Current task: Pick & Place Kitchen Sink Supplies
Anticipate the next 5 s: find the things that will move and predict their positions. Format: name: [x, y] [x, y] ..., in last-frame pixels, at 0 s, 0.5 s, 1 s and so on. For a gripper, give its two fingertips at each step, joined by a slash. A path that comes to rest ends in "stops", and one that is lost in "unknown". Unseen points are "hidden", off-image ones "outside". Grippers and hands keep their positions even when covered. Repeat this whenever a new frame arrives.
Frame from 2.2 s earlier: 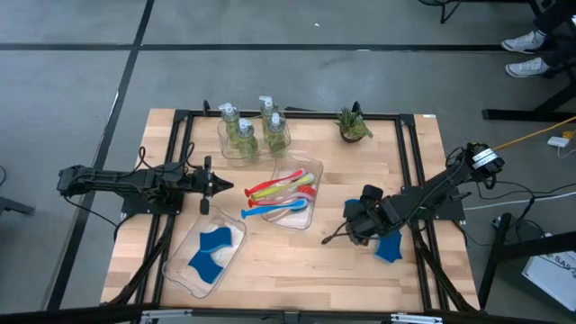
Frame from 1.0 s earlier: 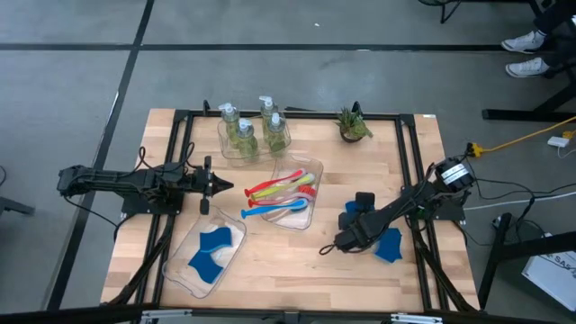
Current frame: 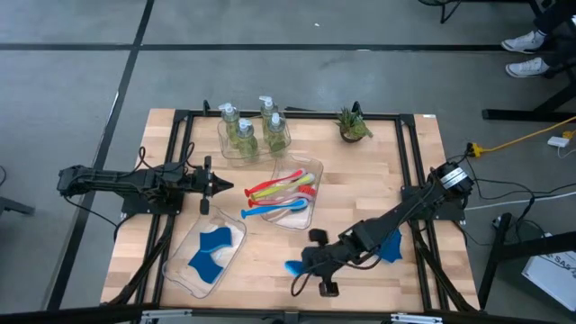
blue sponge: [296, 268] [271, 261] [247, 255] [221, 249] [205, 247] [207, 256] [210, 267] stops
robot's right gripper: [306, 270]/[306, 270] [281, 277]/[281, 277] [254, 256]/[254, 256] [217, 251]/[217, 251] [211, 249]/[211, 248] [213, 250]/[210, 246] [209, 255]/[201, 240] [206, 255]/[197, 239] [211, 260]/[201, 243] [231, 272]/[218, 257] [245, 278]/[240, 270]

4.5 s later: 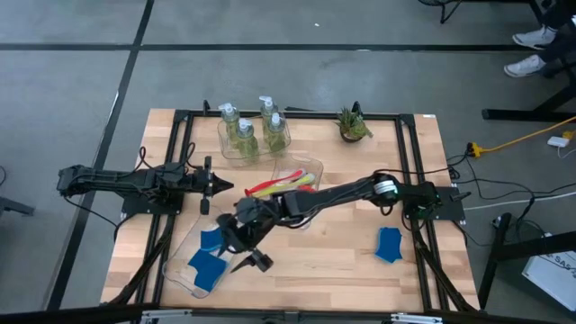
robot's right gripper: [231, 272]/[218, 257] [245, 278]/[240, 270] [269, 293]/[266, 290] [288, 287]/[288, 286] [280, 271]/[280, 269] [301, 266]/[301, 264] [372, 235]/[372, 233] [382, 239]/[383, 236] [376, 259]/[384, 249] [378, 259]/[384, 248] [381, 253]/[383, 251]

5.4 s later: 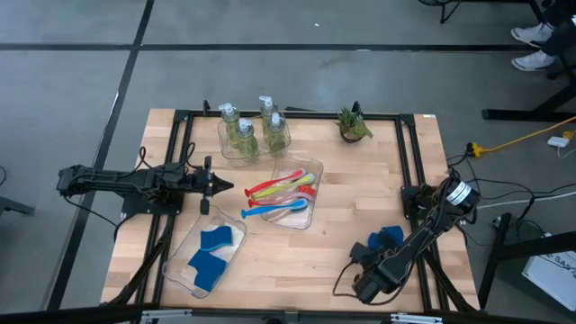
blue sponge: [379, 248] [329, 276] [281, 296] [252, 283] [228, 267] [208, 254] stops
robot's right gripper: [370, 257]/[370, 257] [326, 284]/[326, 284] [295, 308]/[295, 308] [263, 290]/[263, 290] [234, 267]/[234, 266] [216, 260]/[216, 260] [216, 253]/[215, 250] [218, 260]/[212, 244] [219, 263]/[216, 247] [227, 269]/[224, 251] [278, 254]/[279, 235]

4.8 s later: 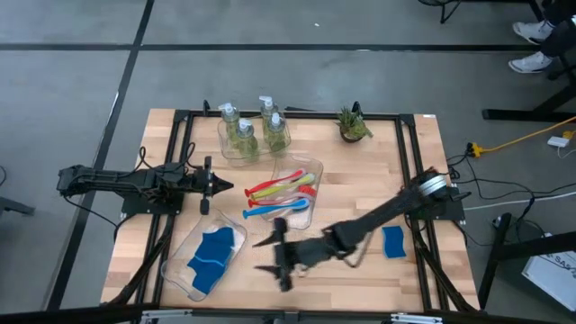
blue sponge: [392, 242] [392, 242] hidden hidden hidden hidden hidden [390, 257] hidden hidden hidden
robot's right gripper: [252, 266]/[251, 246] [313, 251]/[315, 235] [366, 235]/[379, 228] [387, 243]/[400, 237] [389, 243]/[398, 240] [389, 241]/[391, 240] [388, 246]/[397, 241] [378, 264]/[388, 259] [383, 262]/[394, 258] [385, 261]/[393, 258] [384, 260]/[385, 260]

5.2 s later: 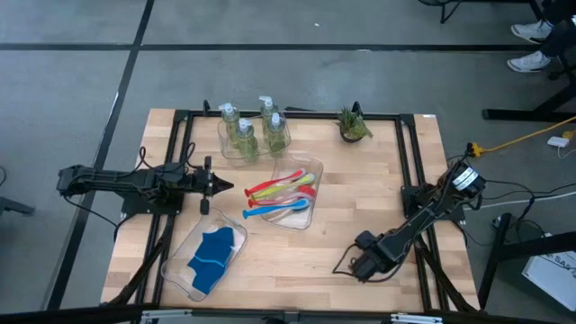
blue sponge: hidden hidden hidden [252, 269] [227, 253] [222, 254] [220, 254] [220, 244] [220, 237] stops
robot's right gripper: [376, 262]/[377, 262] [329, 279]/[329, 279] [293, 282]/[293, 281] [258, 276]/[258, 276] [234, 259]/[234, 259] [235, 254]/[235, 254] [236, 255]/[235, 254] [235, 255]/[232, 245] [234, 258]/[229, 241] [242, 261]/[235, 244] [249, 271]/[241, 253]

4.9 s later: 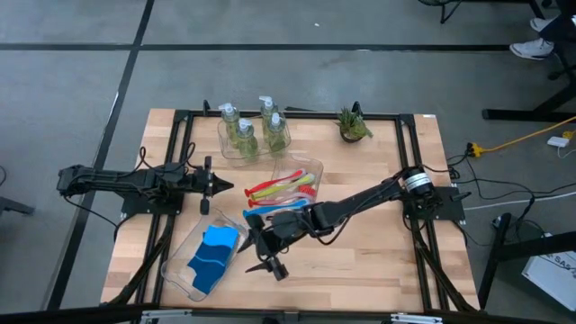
robot's right gripper: [245, 272]/[237, 254] [302, 253]/[293, 234] [363, 237]/[353, 220] [369, 223]/[361, 205] [361, 221]/[355, 205] stops

